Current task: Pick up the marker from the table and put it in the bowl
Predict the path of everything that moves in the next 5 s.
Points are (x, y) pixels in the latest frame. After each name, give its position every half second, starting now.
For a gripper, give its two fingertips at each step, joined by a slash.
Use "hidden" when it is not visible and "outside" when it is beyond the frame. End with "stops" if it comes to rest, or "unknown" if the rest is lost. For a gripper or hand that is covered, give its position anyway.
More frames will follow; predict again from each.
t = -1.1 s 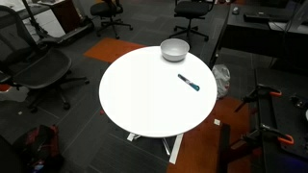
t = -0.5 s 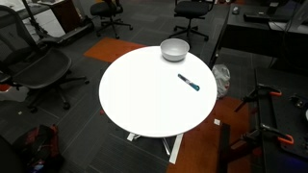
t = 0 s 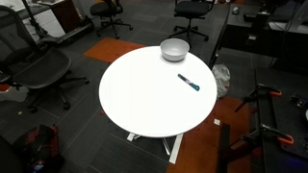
teal marker: (189, 83) (189, 83) (189, 83) (189, 83) (189, 83) (189, 82) (189, 82) (189, 82) (185, 65) (181, 47) (177, 36)
gripper: (258, 31)/(250, 44) (237, 49)/(226, 60) (214, 59)/(202, 68) (203, 65)/(190, 73) (198, 70)/(185, 78) (195, 73)/(183, 81) (193, 78)/(186, 83) (189, 80)/(187, 81) (185, 68)/(183, 70) (182, 45)/(179, 46) (177, 34)/(174, 35)

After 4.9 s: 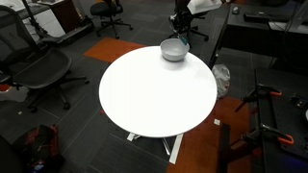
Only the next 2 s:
teal marker: (178, 35) (174, 38) (174, 44) (173, 54) (173, 54)
gripper: (179, 34)/(176, 35) (175, 38)/(172, 39) (177, 39)/(172, 41) (182, 34)/(169, 39) (194, 30)/(181, 37)

